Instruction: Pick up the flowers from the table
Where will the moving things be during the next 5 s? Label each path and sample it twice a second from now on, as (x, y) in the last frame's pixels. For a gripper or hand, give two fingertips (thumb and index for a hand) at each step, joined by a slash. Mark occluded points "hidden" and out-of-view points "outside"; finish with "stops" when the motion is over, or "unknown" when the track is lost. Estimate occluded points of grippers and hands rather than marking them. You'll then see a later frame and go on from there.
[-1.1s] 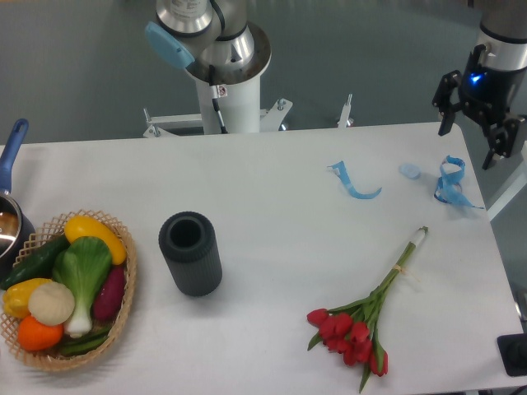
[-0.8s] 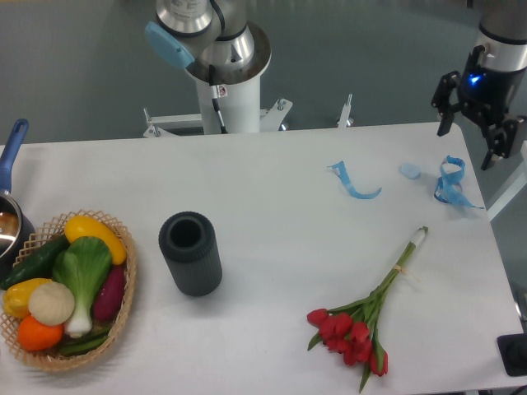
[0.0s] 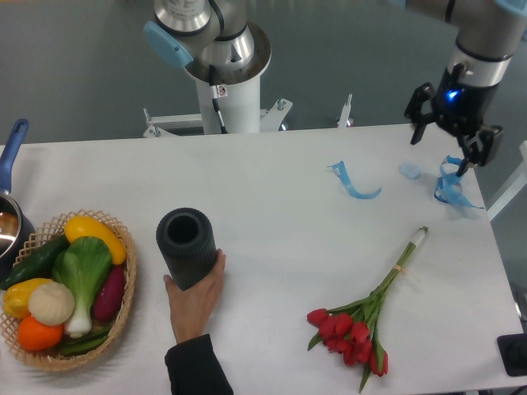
red tulip bouquet: (366, 314) (366, 314) (366, 314) (366, 314) (366, 314) (366, 314) (366, 315) (369, 319) (368, 315) (340, 291) (306, 236)
dark ribbed cylindrical vase: (187, 249) (184, 276) stops
human hand: (166, 277)/(220, 251) (168, 303)/(216, 276) outside outside outside outside outside outside outside outside outside
gripper: (463, 168)/(420, 140) (423, 221)/(381, 193) (423, 264)/(381, 239) (411, 284)/(370, 259) (405, 296)/(365, 271) (400, 294)/(373, 277) (393, 290)/(379, 281) (391, 287)/(385, 284) (395, 279)/(391, 277) (362, 254)/(357, 252) (320, 213)/(315, 211)

